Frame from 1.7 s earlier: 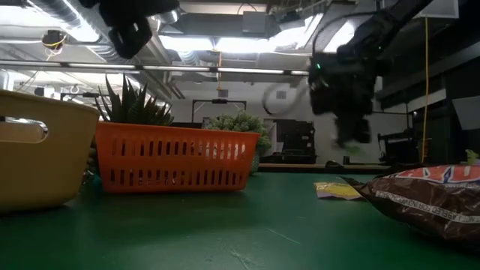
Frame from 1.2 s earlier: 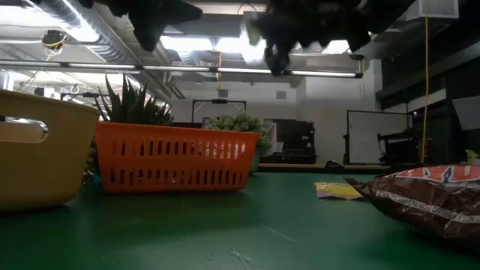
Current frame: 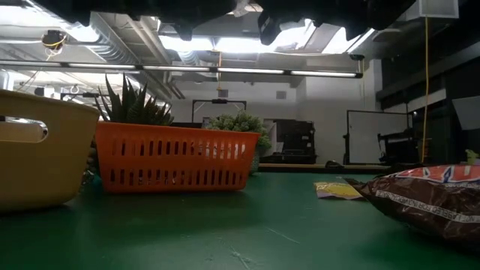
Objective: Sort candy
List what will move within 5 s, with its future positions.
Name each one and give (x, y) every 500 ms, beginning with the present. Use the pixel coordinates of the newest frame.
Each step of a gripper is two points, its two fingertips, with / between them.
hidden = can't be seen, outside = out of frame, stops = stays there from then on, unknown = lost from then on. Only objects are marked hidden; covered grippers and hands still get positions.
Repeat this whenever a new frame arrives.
clear bag of green candy: (243, 6) (241, 5) (186, 9) (50, 19) (13, 105) (14, 139) (15, 143) (15, 143) (16, 144) stops
robot's left gripper: (235, 3)/outside outside outside outside outside outside (8, 102)/outside (9, 102)/(0, 79) (43, 85)/(38, 60) (79, 44)/(67, 13) (136, 44)/(130, 22)
robot's right gripper: outside outside outside outside/(259, 33) (289, 15)/(272, 51) (351, 99)/(340, 125) (402, 153)/(399, 147) (420, 173)/(415, 164) (417, 180)/(414, 174) (404, 172)/(404, 172) (309, 108)/(309, 108)

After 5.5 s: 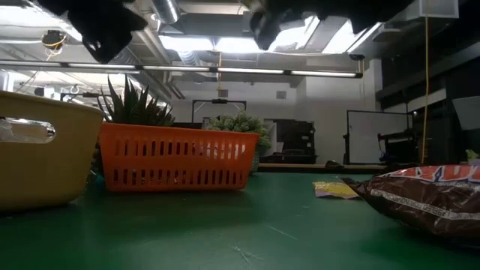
clear bag of green candy: (251, 3) hidden (18, 11) (29, 35) (36, 74) (37, 112) (37, 135) stops
robot's left gripper: (142, 27)/(132, 6) outside outside outside outside outside outside outside outside (347, 43)/(360, 24) (339, 143)/(352, 141)
robot's right gripper: outside outside outside outside outside/(53, 57) outside/(69, 77) (109, 21)/(127, 74) (289, 12)/(269, 41) (356, 1)/(337, 16) (400, 24)/(386, 41) (399, 31)/(385, 47)

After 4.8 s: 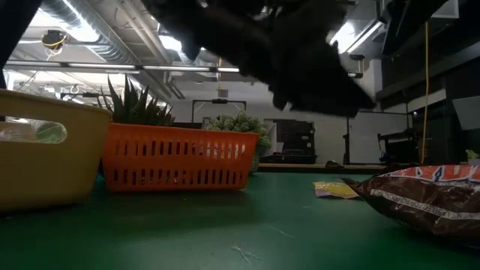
clear bag of green candy: (37, 135) (37, 135) (37, 135) (37, 135) (37, 135) (37, 135) (37, 135) (37, 135) (32, 134) (26, 133) (22, 133)
yellow candy packet: (337, 190) (338, 190) (339, 190) (339, 191) (337, 191) (334, 191) (332, 191) (324, 190) (319, 187) (288, 150) (239, 91)
orange slotted basket: (177, 157) (183, 143) (188, 129) (190, 128) (189, 144) (188, 158) (188, 158) (185, 158) (175, 157) (170, 157) (169, 157)
robot's left gripper: (354, 108)/(369, 100) (326, 162)/(333, 163) (330, 185)/(337, 190) (329, 180)/(336, 184) (357, 126)/(368, 120) (354, 153)/(365, 153) (326, 180)/(333, 184) (305, 193)/(308, 197) (305, 196)/(307, 197) (319, 136)/(319, 135) (278, 64)/(278, 63)
robot's right gripper: (401, 32)/(387, 48) (399, 31)/(385, 47) (399, 30)/(385, 47) (399, 30)/(385, 47) (399, 29)/(385, 46) (398, 29)/(384, 46) (398, 29)/(384, 46) (398, 29)/(384, 46) (397, 28)/(384, 46) (398, 26)/(384, 45) (401, 2)/(381, 32)

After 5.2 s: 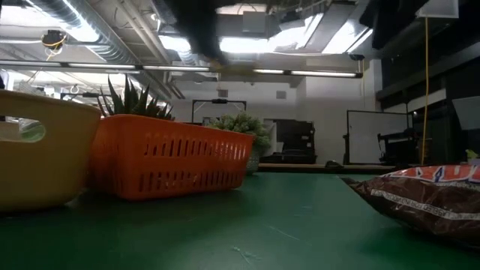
yellow candy packet: (219, 67) (173, 94) hidden hidden hidden hidden hidden hidden hidden hidden hidden
brown candy bag: (409, 174) (409, 174) (409, 174) (409, 174) (409, 174) (404, 167) (353, 113) (235, 72) (171, 126) hidden hidden
robot's left gripper: (234, 67)/(234, 66) (169, 87)/(169, 87) (168, 90)/(169, 92) (168, 91)/(170, 92) (170, 91)/(172, 92) stops
robot's right gripper: (401, 7)/(377, 38) (410, 52)/(373, 74) (426, 65)/(362, 85) (440, 145)/(363, 148) (449, 196)/(370, 194) (408, 192)/(391, 191) (326, 108)/(320, 108) (207, 57)/(205, 56) (208, 59)/(201, 55) (330, 90)/(317, 89) outside/(451, 152)

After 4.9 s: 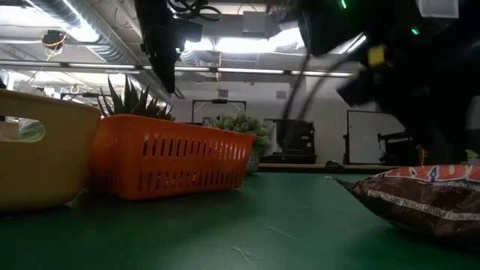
red candy packet: hidden hidden hidden hidden (355, 121) (288, 60) (235, 13) (217, 1) (216, 1) (203, 9) hidden
robot's left gripper: (171, 90)/(172, 92) (174, 90)/(176, 91) (174, 90)/(176, 91) (180, 88)/(183, 89) (187, 78)/(188, 77) (213, 36)/(208, 31) (209, 16)/(199, 7) outside outside outside outside
robot's right gripper: (452, 140)/(427, 139) (452, 176)/(426, 172) (437, 187)/(414, 179) (426, 181)/(422, 180) (383, 132)/(380, 132) (300, 45)/(297, 46) outside outside outside outside (307, 10)/(285, 25)

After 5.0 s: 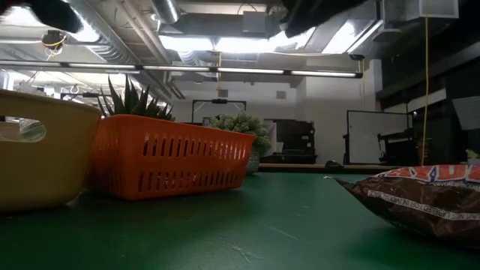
robot's left gripper: outside outside outside (118, 26)/(114, 14) (144, 24)/(141, 13) (145, 26)/(143, 15) (145, 26)/(143, 15) (153, 19)/(149, 7) outside outside outside
robot's right gripper: (307, 10)/(285, 25) (342, 42)/(318, 55) (367, 59)/(340, 70) (456, 115)/(427, 118) outside outside outside (458, 164)/(457, 164) (330, 39)/(330, 39) outside outside

